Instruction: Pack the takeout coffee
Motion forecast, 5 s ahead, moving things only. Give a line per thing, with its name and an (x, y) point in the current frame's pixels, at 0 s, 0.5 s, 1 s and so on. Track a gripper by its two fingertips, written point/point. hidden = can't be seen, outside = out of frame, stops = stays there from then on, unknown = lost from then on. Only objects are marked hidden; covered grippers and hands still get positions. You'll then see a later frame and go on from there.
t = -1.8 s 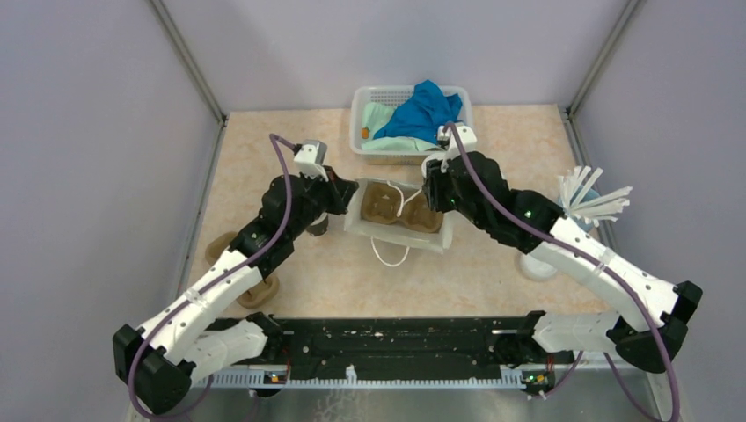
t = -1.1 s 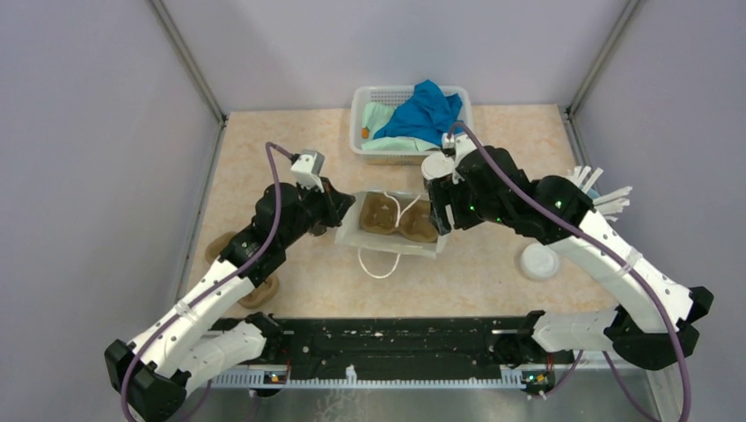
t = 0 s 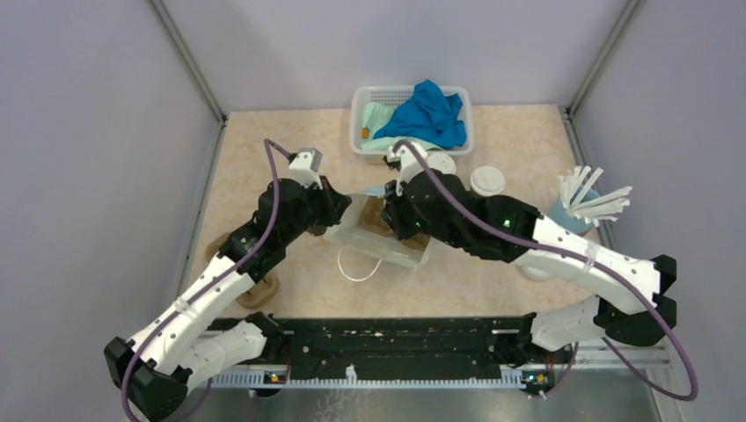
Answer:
light blue paper bag: (380, 228) (388, 232) (389, 227) (390, 222) (392, 217) stops
robot's right gripper: (383, 211)/(383, 211) (393, 200)/(394, 199) (396, 196)/(397, 196) (394, 191)/(404, 194) (445, 181)/(480, 179) (474, 183)/(509, 184) (473, 177)/(506, 176) stops

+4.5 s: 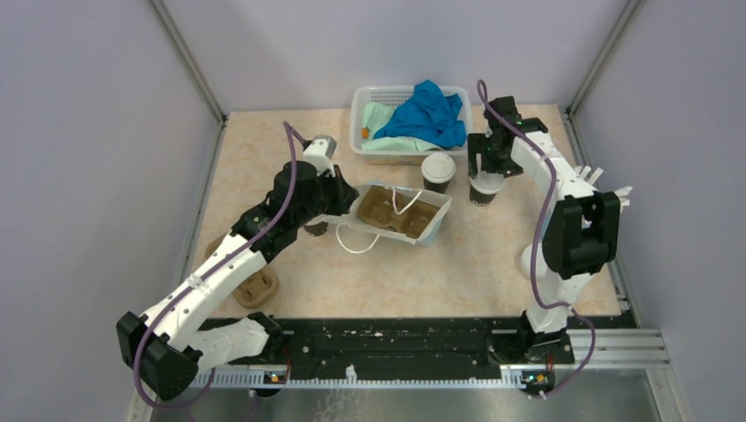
black coffee cup with white lid: (485, 185) (487, 180) (488, 175) (491, 160) (431, 194) (367, 217) hidden hidden hidden hidden hidden
robot's right gripper: (475, 177)/(504, 176) (474, 176)/(504, 175) (475, 176)/(503, 175) (489, 157)/(518, 155) (455, 195)/(465, 176) (375, 223)/(392, 199) (383, 218)/(400, 189) (385, 232)/(393, 202) (401, 229)/(407, 200) (386, 226)/(390, 197) (399, 229)/(402, 201)

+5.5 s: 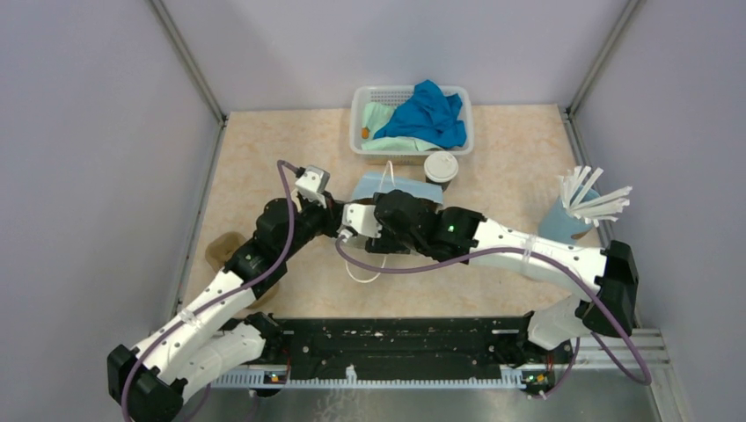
light blue paper bag: (394, 212) (393, 213) (394, 214) (392, 216) (391, 216) (390, 215) (385, 220) (390, 228) stops
brown cardboard cup carrier: hidden (395, 211) (397, 209) (396, 210) (393, 213) (391, 214) (390, 218) (390, 235) (392, 241) stops
robot's right gripper: (392, 232)/(396, 204) (402, 234)/(404, 207) (408, 224)/(413, 198) (410, 220)/(416, 194) (403, 219)/(411, 195) (401, 218)/(409, 194) (401, 225)/(411, 201) (403, 244)/(414, 219) (404, 253)/(412, 228) (398, 254)/(404, 229) (390, 253)/(396, 227)

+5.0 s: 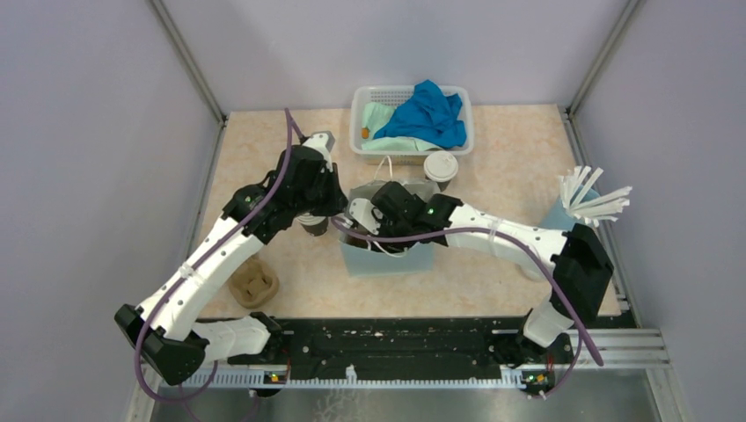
black coffee cup with white lid: hidden (407, 247) (403, 248) (402, 248) (399, 248) (397, 245) (399, 239) (401, 232) stops
robot's left gripper: (347, 201)/(347, 201) (348, 197)/(348, 197) (351, 191)/(351, 191) (348, 192)/(348, 192) (346, 200)/(346, 200) (324, 200)/(357, 195) (329, 225)/(360, 217) (366, 245)/(391, 235) (359, 239)/(389, 237) (329, 176)/(360, 171) (359, 184)/(367, 182)
robot's right gripper: (389, 252)/(395, 227) (394, 259)/(405, 224) (397, 258)/(412, 224) (402, 255)/(418, 223) (372, 220)/(399, 190) (411, 202)/(450, 189) (404, 221)/(438, 221) (383, 189)/(414, 185) (409, 168)/(444, 162) (427, 194)/(458, 206) (410, 183)/(432, 197)

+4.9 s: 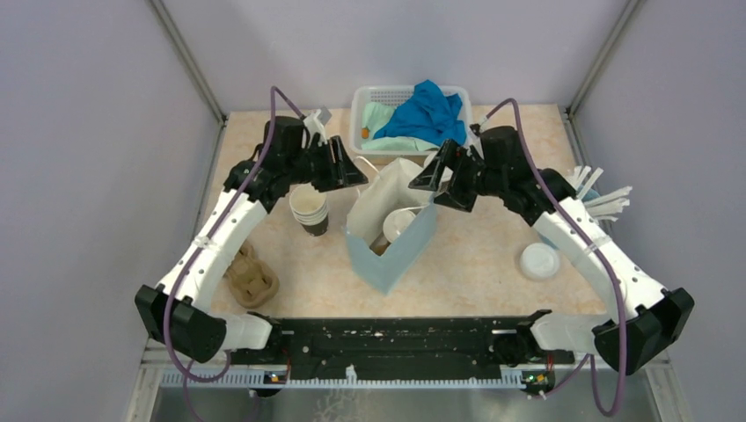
light blue paper bag: (393, 226) (397, 230) (408, 233) (408, 233) (408, 233) (410, 229) (408, 226) (408, 226) (408, 226) (401, 225) (398, 223)
brown cardboard cup carrier: (393, 237) (395, 239) (407, 242) (407, 242) (407, 242) (409, 239) (407, 236) (407, 235) (407, 235) (404, 234) (400, 233)
robot's left gripper: (356, 182)/(367, 179) (369, 210)/(370, 209) (361, 219)/(380, 209) (358, 200)/(368, 196) (357, 224)/(357, 224) (370, 242)/(370, 242) (371, 239)/(382, 237) (314, 160)/(349, 155) (352, 167)/(373, 167) (354, 178)/(354, 178) (336, 190)/(336, 190)
robot's right gripper: (411, 184)/(434, 199) (392, 170)/(414, 179) (413, 160)/(446, 157) (430, 197)/(453, 196) (444, 179)/(444, 179) (421, 174)/(421, 174) (405, 178)/(407, 178) (419, 166)/(436, 167) (455, 132)/(487, 137) (436, 156)/(469, 152) (427, 168)/(458, 159)

